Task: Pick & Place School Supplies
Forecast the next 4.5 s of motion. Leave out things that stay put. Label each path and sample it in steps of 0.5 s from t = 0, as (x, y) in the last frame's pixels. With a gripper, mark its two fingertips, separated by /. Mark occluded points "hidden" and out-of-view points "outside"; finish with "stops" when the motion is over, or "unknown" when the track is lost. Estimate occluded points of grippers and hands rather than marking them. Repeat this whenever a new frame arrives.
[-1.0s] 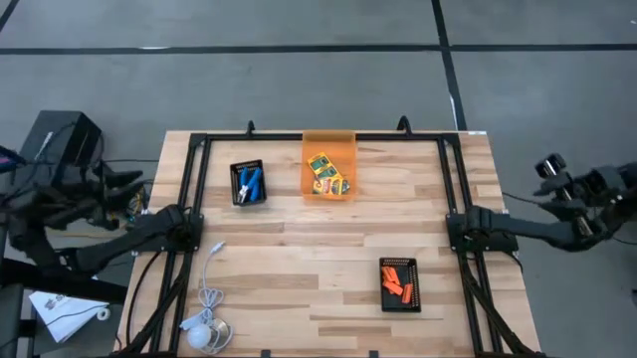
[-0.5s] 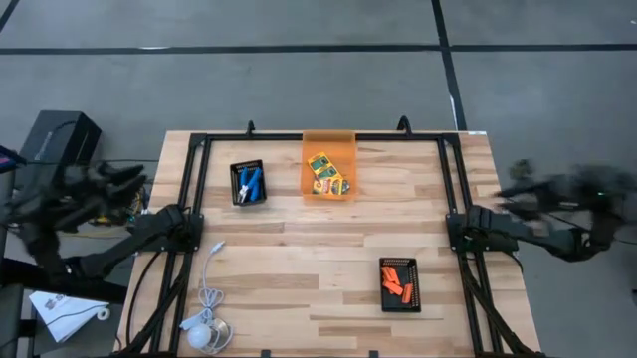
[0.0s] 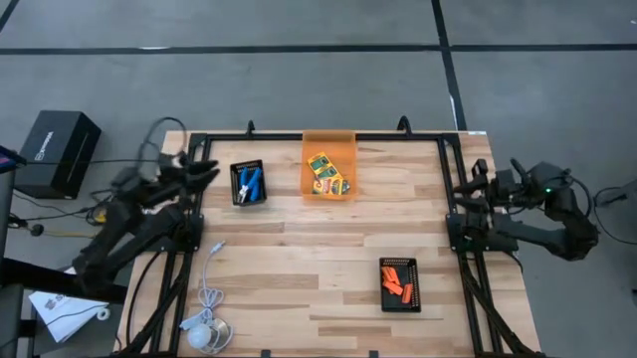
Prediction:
robot's left gripper: (217, 162)/(218, 169) (243, 175)/(243, 181) (243, 175)/(243, 181) (243, 174)/(245, 181) (245, 176)/(247, 181) (248, 189)/(247, 196) (250, 197)/(248, 205) stops
robot's right gripper: (448, 200)/(446, 193) (443, 198)/(442, 191) (415, 198)/(414, 192) (397, 202)/(397, 197) stops

